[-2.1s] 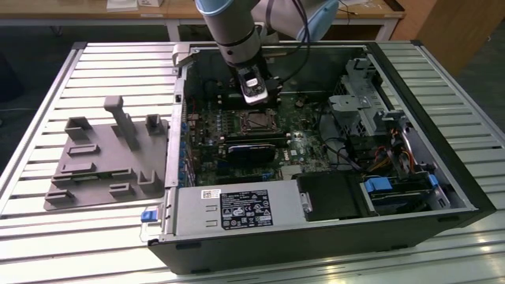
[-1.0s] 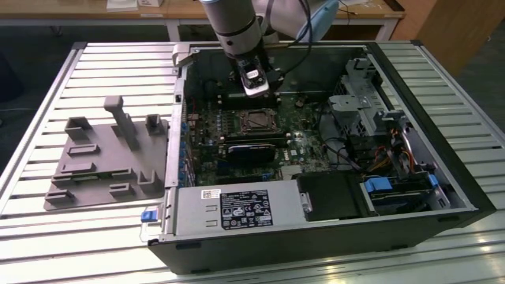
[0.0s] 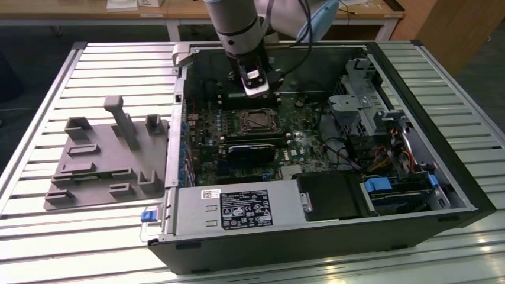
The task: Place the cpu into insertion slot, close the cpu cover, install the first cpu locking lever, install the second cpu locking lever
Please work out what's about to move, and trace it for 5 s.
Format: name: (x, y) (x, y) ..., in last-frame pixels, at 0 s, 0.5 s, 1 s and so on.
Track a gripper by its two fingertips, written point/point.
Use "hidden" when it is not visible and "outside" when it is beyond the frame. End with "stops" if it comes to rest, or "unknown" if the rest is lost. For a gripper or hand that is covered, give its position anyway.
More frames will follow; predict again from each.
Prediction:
gripper: (262, 104)/(262, 104) (259, 106)/(259, 106) (258, 108)/(258, 108) (257, 111)/(257, 111) (257, 113)/(257, 113) (258, 116)/(257, 116) (258, 119)/(258, 119) (258, 119)/(257, 119) (258, 119)/(258, 119) (259, 119)/(259, 119) (259, 115)/(259, 115)

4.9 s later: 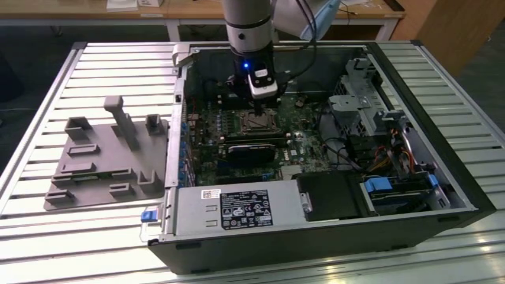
gripper: (259, 116)/(259, 116) (260, 112)/(260, 112) (260, 112)/(260, 112) (260, 112)/(260, 112) (260, 112)/(260, 112) (260, 115)/(260, 115) (261, 117)/(261, 117) (261, 120)/(261, 120) (262, 123)/(261, 123) (262, 125)/(262, 125) (262, 127)/(262, 127)

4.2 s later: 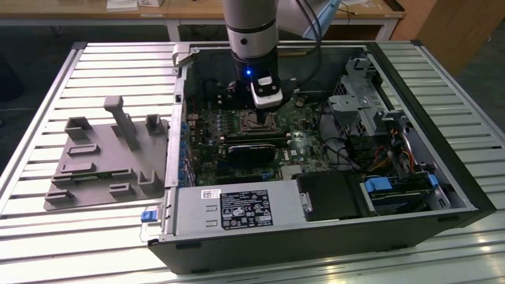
gripper: (262, 123)/(262, 123) (262, 126)/(262, 126) (262, 128)/(261, 128) (261, 128)/(261, 128) (260, 129)/(260, 129) (257, 129)/(257, 129) (255, 130)/(255, 130) stops

